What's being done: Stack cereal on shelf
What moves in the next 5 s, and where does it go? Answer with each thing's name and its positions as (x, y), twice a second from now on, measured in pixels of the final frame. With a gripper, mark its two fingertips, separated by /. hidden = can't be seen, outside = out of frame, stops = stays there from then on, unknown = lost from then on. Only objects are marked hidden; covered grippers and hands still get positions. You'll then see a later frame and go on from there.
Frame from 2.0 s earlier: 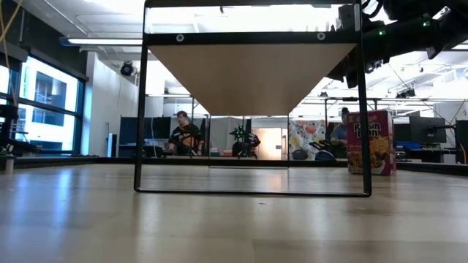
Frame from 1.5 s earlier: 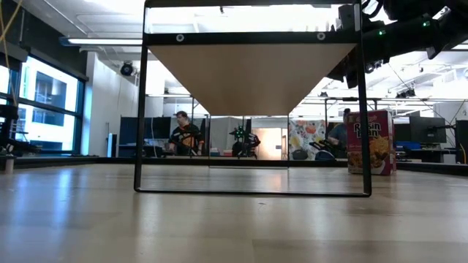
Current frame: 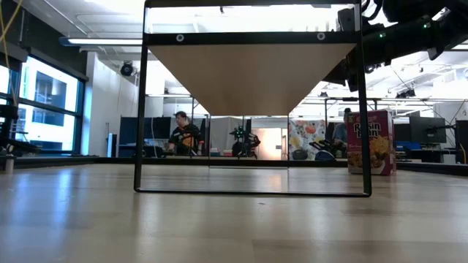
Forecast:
yellow cereal box: hidden hidden hidden hidden hidden (45, 28) (102, 21) (196, 9) (247, 5) (234, 14) (236, 29)
robot's left gripper: outside outside outside outside outside outside outside outside outside (213, 9)/(211, 3) (226, 26)/(225, 21)

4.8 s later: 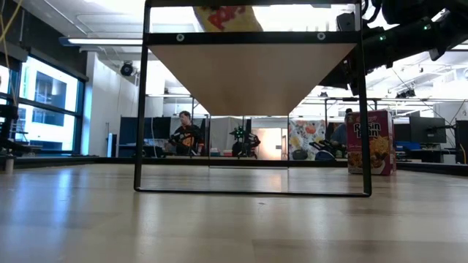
yellow cereal box: (230, 28) (245, 32) (257, 35) (257, 35) (257, 35) (257, 35) (257, 35) (257, 35) hidden hidden hidden
robot's left gripper: (220, 20)/(218, 15) (230, 29)/(229, 24) (237, 25)/(236, 18) (241, 24)/(242, 18) outside outside outside outside outside stops
robot's right gripper: (302, 70)/(307, 81) (302, 70)/(307, 81) (302, 70)/(307, 81) (302, 70)/(307, 81) (301, 67)/(306, 78) (299, 37)/(300, 47) outside outside (223, 34)/(223, 34) (242, 57)/(242, 57) (258, 64)/(258, 64)

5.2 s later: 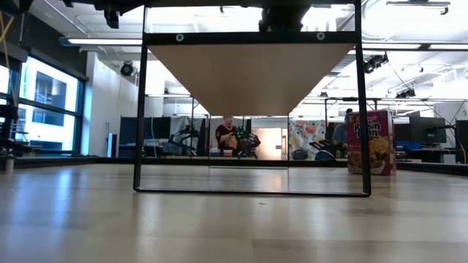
robot's right gripper: (255, 66)/(255, 66) (254, 31)/(254, 31) (294, 49)/(294, 49) (291, 58)/(291, 58) (286, 70)/(286, 70) (279, 65)/(279, 65) (292, 67)/(292, 67) (278, 70)/(278, 70) (270, 65)/(270, 65) (266, 64)/(266, 64) (260, 67)/(260, 67)

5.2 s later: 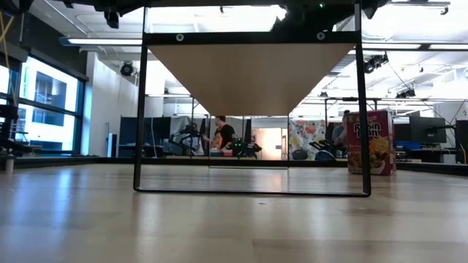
robot's right gripper: (253, 54)/(253, 54) (240, 44)/(240, 44) (223, 39)/(223, 39) (222, 56)/(222, 56) (227, 62)/(227, 62) (228, 64)/(228, 64) (258, 21)/(258, 21) (333, 57)/(335, 57) (353, 91)/(361, 91) (356, 85)/(365, 87) (367, 90)/(377, 91)

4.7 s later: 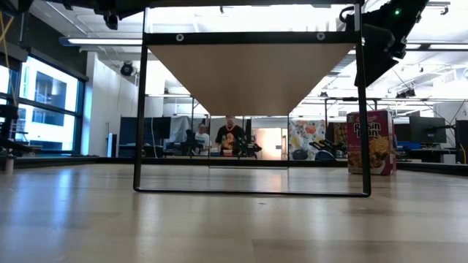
purple Raisin Bran box: (369, 142) (369, 142) (369, 142) (369, 142) (369, 140) (369, 135) (363, 115) (320, 46) (286, 14) (272, 33) (265, 43)
robot's right gripper: (356, 85)/(364, 86) (359, 89)/(370, 92) (354, 99)/(364, 102) (359, 115)/(370, 117) (362, 118)/(371, 121) (364, 119)/(370, 121) (362, 93)/(364, 95) outside outside/(291, 2) (274, 17)/(274, 21) (268, 19)/(270, 29)

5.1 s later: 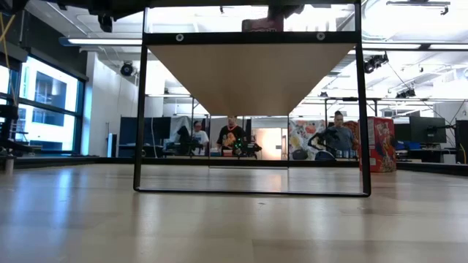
robot's right gripper: (269, 18)/(271, 29) outside/(267, 10) outside outside outside (270, 15)/(270, 15) (272, 44)/(272, 44) (284, 64)/(284, 64) (282, 69)/(282, 69) (284, 61)/(284, 61) (276, 66)/(276, 66)

